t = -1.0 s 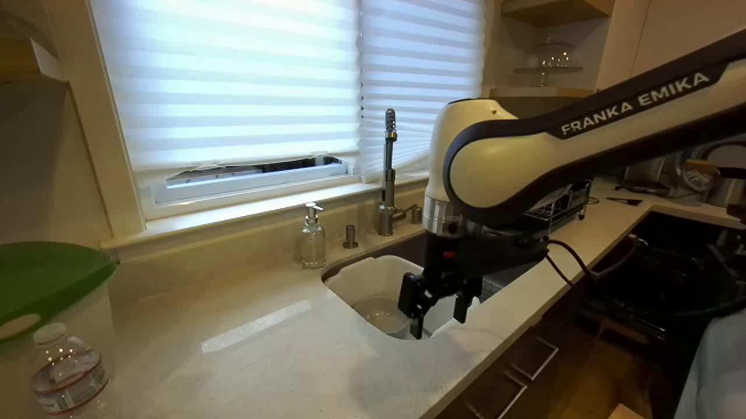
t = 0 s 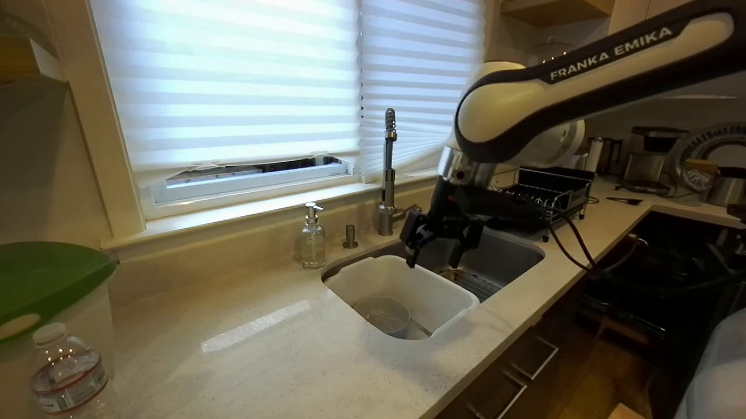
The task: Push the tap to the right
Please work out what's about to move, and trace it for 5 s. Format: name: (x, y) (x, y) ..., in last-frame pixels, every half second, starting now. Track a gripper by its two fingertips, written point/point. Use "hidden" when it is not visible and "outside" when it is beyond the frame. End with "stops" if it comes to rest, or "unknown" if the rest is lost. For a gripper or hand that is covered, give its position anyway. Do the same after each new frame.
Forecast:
metal spring-neck tap: (389, 166) (389, 166) (389, 166) (389, 166) (389, 166) (390, 166) (391, 166) (399, 166) (409, 165) stops
gripper: (452, 269)/(413, 269) (420, 225)/(382, 226) (399, 208)/(372, 212) (386, 201)/(380, 202) (378, 194)/(377, 194) (383, 187)/(382, 187) (384, 183)/(384, 183) (405, 194)/(405, 194) (435, 195)/(435, 195) (442, 198)/(442, 198) (441, 218)/(440, 218)

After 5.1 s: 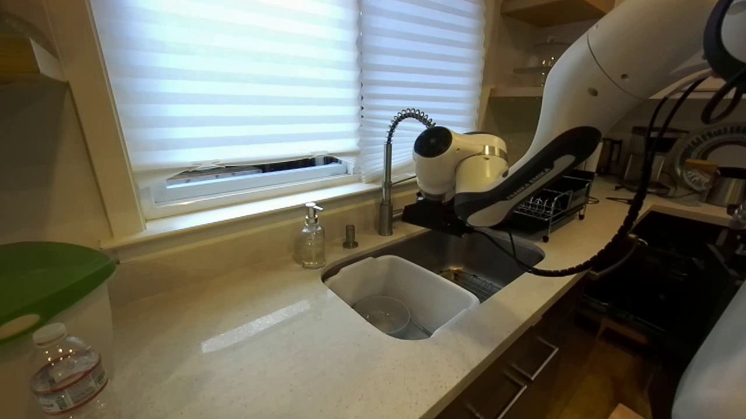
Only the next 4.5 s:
gripper: (441, 217)/(441, 217) (440, 212)/(439, 212) (437, 192)/(436, 192) (441, 190)/(441, 189) (450, 184)/(450, 184) (454, 179)/(454, 179) (450, 182)/(450, 182) (432, 200)/(429, 199) (420, 217)/(398, 214) (411, 261)/(379, 258)

